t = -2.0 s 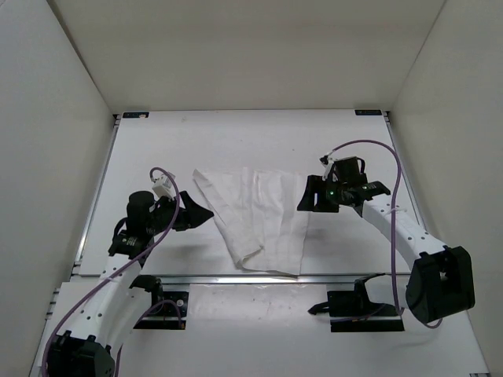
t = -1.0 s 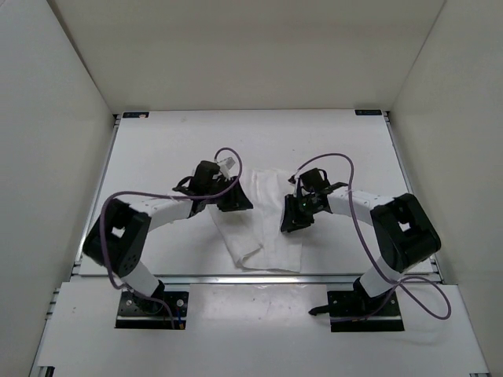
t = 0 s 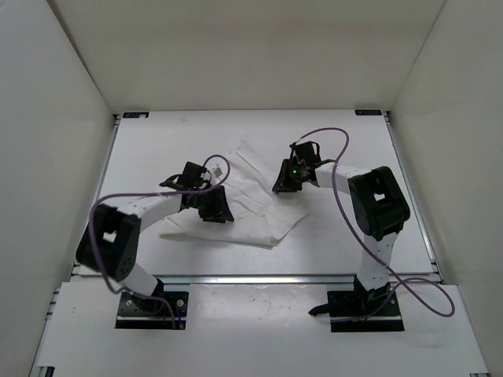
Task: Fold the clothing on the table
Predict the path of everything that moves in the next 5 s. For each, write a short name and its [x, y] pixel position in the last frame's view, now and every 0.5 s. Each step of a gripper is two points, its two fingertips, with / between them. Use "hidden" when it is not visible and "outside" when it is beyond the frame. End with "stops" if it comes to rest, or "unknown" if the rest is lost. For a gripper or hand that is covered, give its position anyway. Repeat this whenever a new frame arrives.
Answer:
white pleated skirt: [241, 203] [241, 203] [247, 201] [258, 191] [269, 181] [268, 181] [264, 183] [261, 184] [261, 182] [260, 179] [260, 177]
robot's left gripper: [224, 221]/[234, 219] [215, 249]/[226, 247] [213, 241]/[224, 237] [225, 193]/[236, 189] [207, 190]/[219, 184] [202, 193]/[214, 187] [190, 183]/[203, 176] [206, 234]/[220, 229] [210, 229]/[222, 223] [218, 211]/[218, 211] [202, 124]/[202, 124]
robot's right gripper: [274, 190]/[276, 190] [271, 190]/[273, 191] [271, 205]/[273, 205] [282, 203]/[285, 203] [267, 192]/[274, 193] [262, 204]/[264, 204] [237, 213]/[241, 212] [289, 214]/[298, 215] [301, 229]/[310, 231] [301, 212]/[301, 212] [306, 152]/[306, 152]

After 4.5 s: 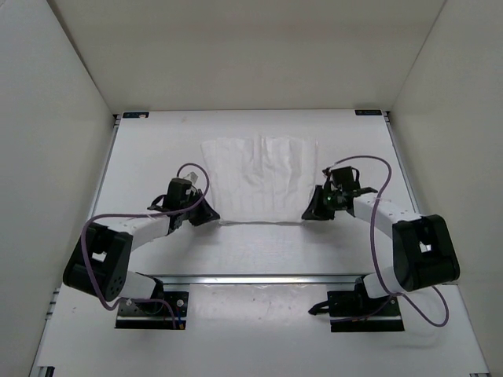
white pleated skirt: [260, 179] [260, 177] [260, 175] [251, 120] [255, 194] [260, 201] [255, 198] [249, 192] stops
robot's left gripper: [218, 215]/[218, 215] [204, 123]/[204, 123] [210, 129]/[210, 129] [207, 129]/[207, 129] [215, 234]/[215, 234] [212, 232]/[212, 232] [209, 213]/[209, 213] [215, 170]/[215, 170] stops
robot's right gripper: [302, 216]/[302, 216] [306, 151]/[306, 151] [291, 126]/[291, 126] [303, 123]/[303, 123] [302, 227]/[302, 227] [312, 237]/[312, 237] [318, 217]/[318, 217] [298, 167]/[300, 167] [254, 205]/[262, 201] [246, 204]/[253, 200] [250, 210]/[258, 207]

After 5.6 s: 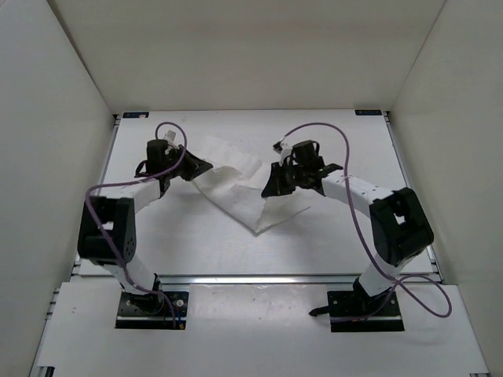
white pleated skirt: [249, 187] [261, 196] [263, 221] [261, 212] [257, 203] [257, 203] [256, 203] [258, 203] stops
robot's left gripper: [212, 165]/[212, 165] [209, 196]/[209, 196] [214, 214]/[214, 214] [213, 188]/[213, 188] [208, 186]/[215, 177] [219, 209]/[219, 209] [219, 209]/[219, 209] [220, 209]/[220, 209] [217, 210]/[217, 210] [217, 200]/[222, 196] [205, 218]/[214, 211]
robot's right gripper: [263, 194]/[263, 194] [299, 196]/[299, 196] [315, 219]/[315, 219] [306, 188]/[308, 188] [306, 180]/[314, 180] [293, 202]/[293, 202] [294, 208]/[302, 210] [294, 210]/[294, 210] [308, 217]/[308, 217] [309, 196]/[320, 198] [309, 227]/[322, 238]

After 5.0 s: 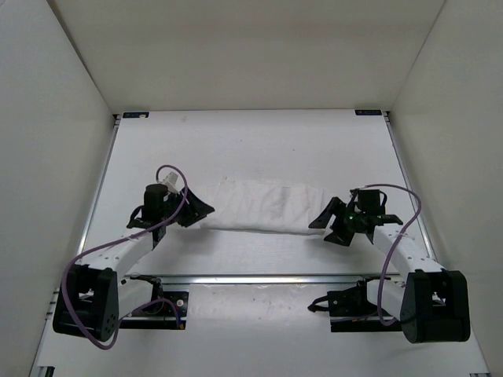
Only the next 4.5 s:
white pleated skirt: [259, 206] [259, 206] [267, 205] [280, 199] [263, 194] [256, 194] [253, 195] [251, 192] [251, 187] [251, 188]
robot's left gripper: [206, 215]/[214, 208] [202, 231]/[212, 223] [203, 230]/[213, 222] [230, 224]/[230, 224] [234, 218]/[234, 218] [235, 218]/[235, 218] [227, 224]/[232, 219] [205, 207]/[211, 202] [202, 216]/[214, 205] [205, 211]/[220, 203]
robot's right gripper: [310, 226]/[323, 237] [309, 222]/[315, 229] [321, 224]/[321, 224] [333, 203]/[333, 203] [278, 178]/[278, 178] [241, 207]/[241, 207] [240, 201]/[244, 200] [251, 213]/[251, 213] [240, 206]/[240, 206] [285, 192]/[285, 192]

